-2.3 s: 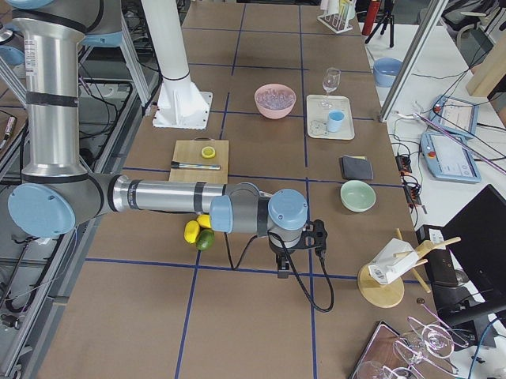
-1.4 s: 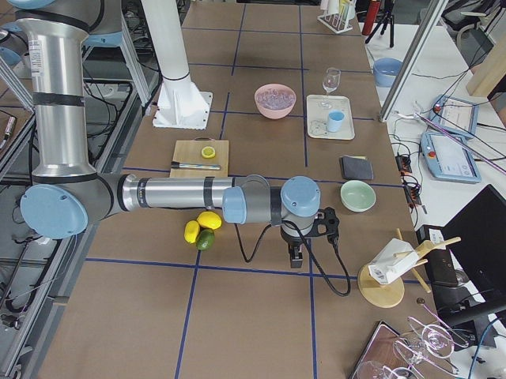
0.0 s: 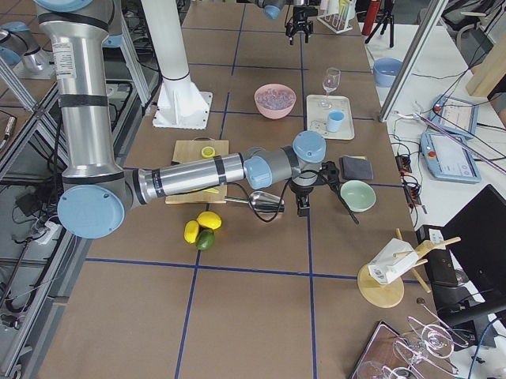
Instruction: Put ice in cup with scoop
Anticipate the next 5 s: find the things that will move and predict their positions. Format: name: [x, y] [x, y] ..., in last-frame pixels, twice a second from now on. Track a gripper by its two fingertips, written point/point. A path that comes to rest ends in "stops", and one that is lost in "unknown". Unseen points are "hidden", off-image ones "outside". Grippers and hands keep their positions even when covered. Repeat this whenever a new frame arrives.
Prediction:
metal scoop: [263, 203] [263, 203] [263, 203] [263, 203] [263, 203] [263, 203] [263, 203] [267, 195] [274, 182] [280, 171] [286, 161]
robot's left gripper: [306, 44]/[292, 46] [300, 55]/[285, 55] [299, 56]/[284, 56] [298, 57]/[282, 57] [296, 60]/[280, 59] stops
robot's right gripper: [295, 189]/[300, 212] [284, 184]/[287, 207] [269, 179]/[269, 200] [251, 183]/[250, 203] [241, 187]/[240, 206] [238, 194]/[237, 209] [238, 197]/[237, 210] [237, 200]/[237, 206] [245, 188]/[245, 192] [267, 170]/[269, 174] [278, 165]/[282, 168]

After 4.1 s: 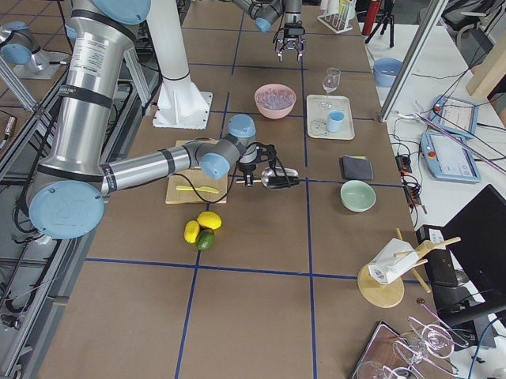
metal scoop: [276, 178] [282, 168] [288, 158] [294, 148] [291, 136] [288, 123] [285, 111] [281, 105] [277, 100] [273, 100] [270, 100]
robot's left gripper: [297, 62]/[281, 62] [298, 61]/[282, 62] [298, 61]/[282, 62] [298, 62]/[282, 62] [298, 62]/[282, 62] [295, 67]/[279, 67] [286, 78]/[270, 77] [280, 87]/[264, 86] [280, 90]/[264, 89] stops
robot's right gripper: [250, 181]/[250, 186] [272, 169]/[276, 172] [280, 163]/[284, 166] [279, 166]/[283, 168] [282, 159]/[287, 161] [275, 142]/[279, 144] [275, 123]/[280, 124] [271, 117]/[276, 118] [271, 109]/[275, 109] [270, 103]/[275, 103] [266, 104]/[271, 104]

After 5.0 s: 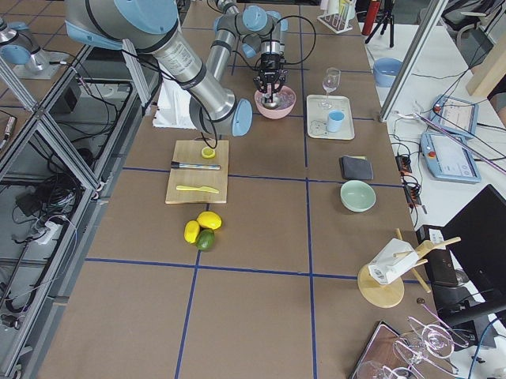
robot's right gripper: [266, 104]/[271, 104] [266, 104]/[270, 104] [268, 102]/[272, 101] [269, 99]/[274, 98] [265, 101]/[269, 101] [265, 102]/[270, 102] [266, 102]/[271, 101] [267, 103]/[272, 103] [269, 106]/[273, 105] [272, 110]/[276, 110] [273, 115]/[277, 114]

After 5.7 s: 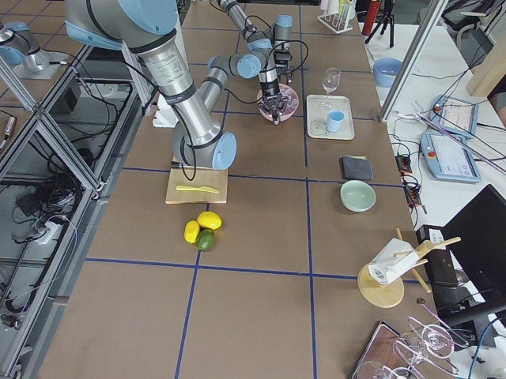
metal scoop: [276, 107] [275, 107] [275, 107] [276, 106] [283, 105] [297, 104] [312, 103] [319, 109] [325, 115] [326, 117] [323, 113]
robot's left gripper: [286, 88]/[270, 87] [288, 87]/[272, 86] [290, 85]/[274, 84] [291, 84]/[275, 84] [291, 83]/[275, 82] [300, 67]/[285, 69] [315, 44]/[301, 50] [321, 17]/[311, 25] outside/[315, 8] outside/[313, 5] outside/[310, 4]
robot's right gripper: [275, 121]/[279, 121] [274, 124]/[278, 123] [273, 123]/[277, 123] [272, 121]/[277, 121] [277, 116]/[281, 116] [285, 113]/[289, 113] [298, 118]/[302, 119] [305, 130]/[309, 132] [310, 128]/[313, 130] [308, 124]/[311, 126] [306, 114]/[309, 116]

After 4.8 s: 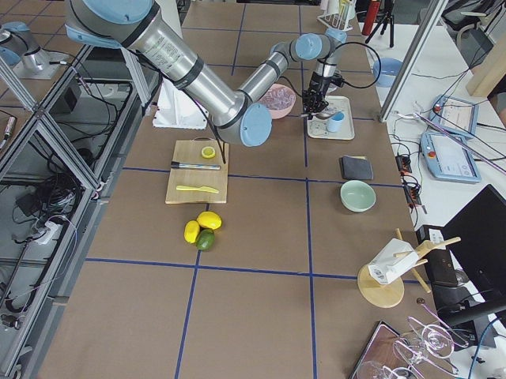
metal scoop: [323, 114] [323, 110] [322, 109] [321, 108] [319, 107] [319, 107] [324, 110] [324, 121] [316, 147] [308, 173] [299, 191]
robot's left gripper: outside/[311, 4] outside/[310, 4] outside/[310, 4] outside/[310, 4] outside/[311, 4] outside/[311, 3] outside/[312, 3] outside/[303, 7] outside/[295, 8] outside outside
robot's right gripper: [306, 118]/[309, 120] [306, 111]/[309, 113] [304, 109]/[307, 111] [303, 107]/[305, 109] [302, 106]/[304, 108] [301, 104]/[304, 106] [302, 104]/[305, 107] [303, 118]/[305, 120] [293, 150]/[294, 154] [279, 184]/[280, 188] [271, 196]/[272, 200]

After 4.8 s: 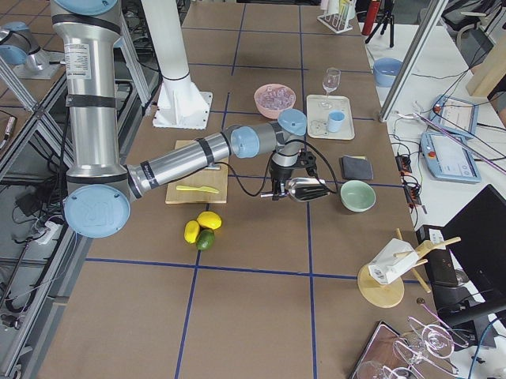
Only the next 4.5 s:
metal scoop: [303, 190] [290, 191] [281, 193] [276, 195] [271, 197] [268, 198] [268, 198] [268, 198] [268, 198] hidden
robot's right gripper: [274, 195]/[275, 199] [263, 192]/[263, 196] [253, 193]/[253, 198] [249, 195]/[249, 199] [244, 196]/[244, 200] [243, 196]/[242, 201] [248, 186]/[247, 202] [270, 178]/[270, 199] [280, 201]/[285, 224] [280, 219]/[285, 244]

